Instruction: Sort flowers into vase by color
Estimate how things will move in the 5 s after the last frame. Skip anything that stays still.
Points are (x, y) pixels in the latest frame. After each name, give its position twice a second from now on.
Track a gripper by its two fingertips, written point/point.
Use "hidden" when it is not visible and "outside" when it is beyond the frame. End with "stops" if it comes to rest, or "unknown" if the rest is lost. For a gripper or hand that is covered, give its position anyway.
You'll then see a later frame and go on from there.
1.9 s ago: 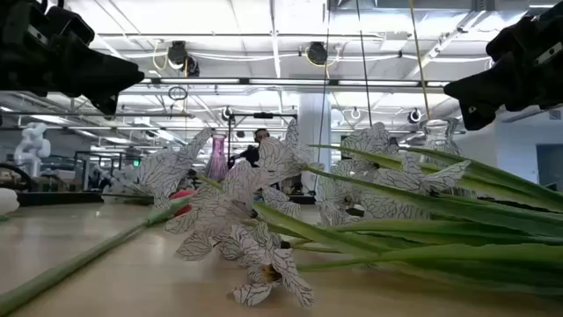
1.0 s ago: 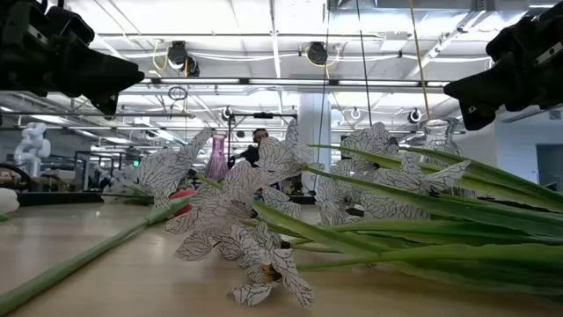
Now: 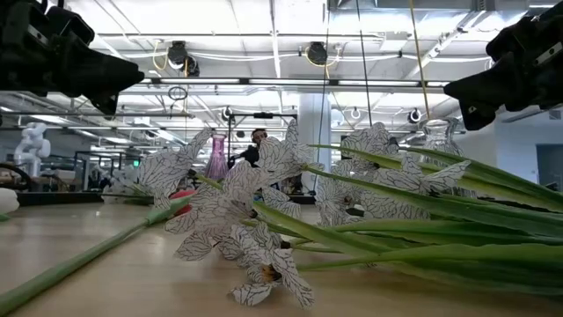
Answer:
robot's left gripper: (141, 78)/(134, 71) (141, 78)/(134, 71) (141, 78)/(134, 70) (146, 32)/(143, 24) (177, 31)/(175, 22) (194, 34)/(192, 25) (195, 36)/(193, 27) (208, 55)/(210, 48) (222, 96)/(225, 87) (215, 122)/(220, 115) (209, 134)/(214, 126)

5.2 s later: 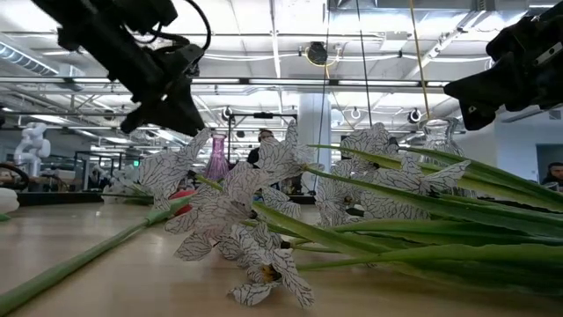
red tulip: (119, 238) (119, 238) (119, 238) (119, 238) (119, 238) (118, 237) (116, 227) (141, 176) (198, 76) (222, 59) (231, 56)
robot's left gripper: (197, 134)/(203, 128) (219, 113)/(227, 106) (200, 137)/(211, 133) (191, 159)/(203, 155) (189, 162)/(212, 154) (157, 183)/(184, 179) (151, 226)/(177, 225) (205, 159)/(207, 159) (218, 45)/(219, 45) (246, 27)/(247, 26) (232, 16)/(232, 16)

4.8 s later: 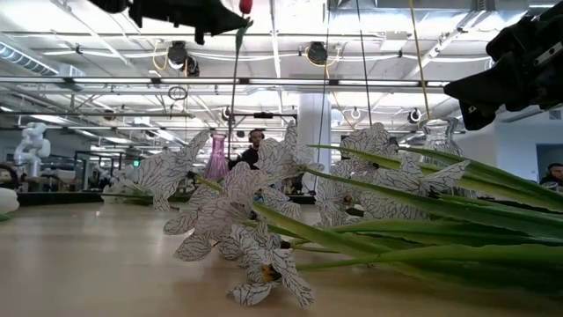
red tulip: (237, 58) (223, 53) (219, 55) (221, 62) (223, 69) (223, 82) (222, 95) (219, 106) (216, 113) (217, 115) (220, 118)
robot's left gripper: (243, 23)/(243, 23) (225, 19)/(225, 19) (218, 25)/(218, 25) (219, 21)/(219, 21) (229, 40)/(229, 40) (222, 68)/(222, 68) (222, 70)/(223, 67) (214, 80)/(216, 73) (200, 96)/(202, 89) (174, 100)/(179, 95) (186, 87)/(190, 82)

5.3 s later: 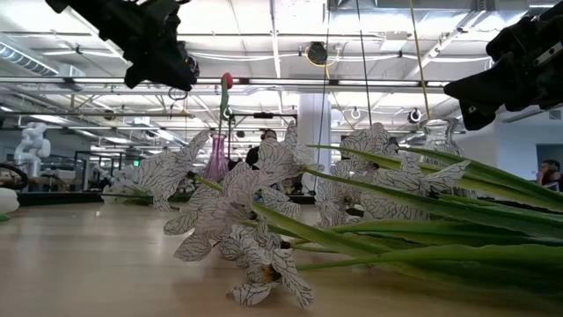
white tulip: hidden hidden hidden hidden hidden hidden hidden (425, 58) (451, 23) (427, 24) (418, 41)
robot's left gripper: (190, 89)/(194, 82) (182, 120)/(190, 112) (156, 146)/(165, 137) (179, 127)/(178, 119) (124, 138)/(113, 130) (117, 87)/(104, 74) (112, 86)/(99, 72) (121, 83)/(109, 69) (147, 69)/(140, 56) (153, 72)/(148, 60) (153, 72)/(148, 60)
robot's right gripper: (444, 91)/(444, 91) (444, 91)/(444, 91) (445, 70)/(445, 70) (450, 74)/(450, 74) (483, 82)/(483, 82) (507, 170)/(514, 174) (507, 246)/(513, 245) (403, 9)/(403, 10) outside outside (401, 4)/(401, 4)

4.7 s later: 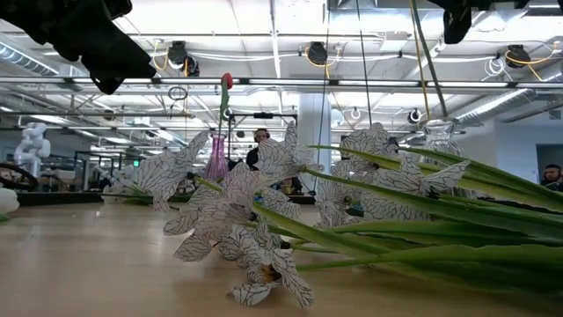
white tulip: (418, 25) (419, 51) (418, 68) (415, 81) (402, 82) stops
robot's left gripper: (153, 72)/(148, 60) (153, 72)/(148, 60) (153, 73)/(148, 62) (150, 82)/(146, 71) (150, 82)/(146, 71) (152, 83)/(149, 71) (163, 61)/(162, 48) (26, 141)/(34, 138) outside outside outside
robot's right gripper: outside (406, 15)/(406, 15) (408, 38)/(405, 45) (425, 30)/(418, 47) (473, 64)/(475, 72) (529, 107)/(529, 107) outside outside outside outside outside

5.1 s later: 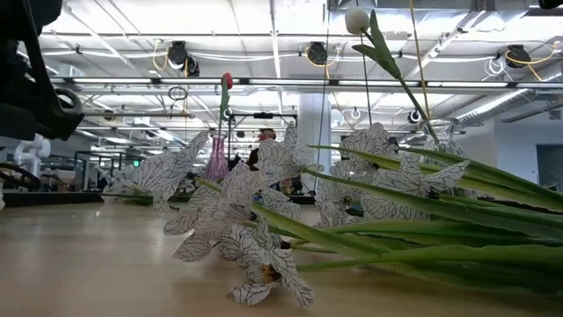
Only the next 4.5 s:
white tulip: (1, 199) hidden hidden (421, 22) (420, 30) (413, 40) (426, 50) (425, 58) (408, 58) (419, 59)
robot's left gripper: outside (166, 54)/(166, 54) outside outside outside outside outside outside (307, 9)/outside (205, 44)/(195, 40)

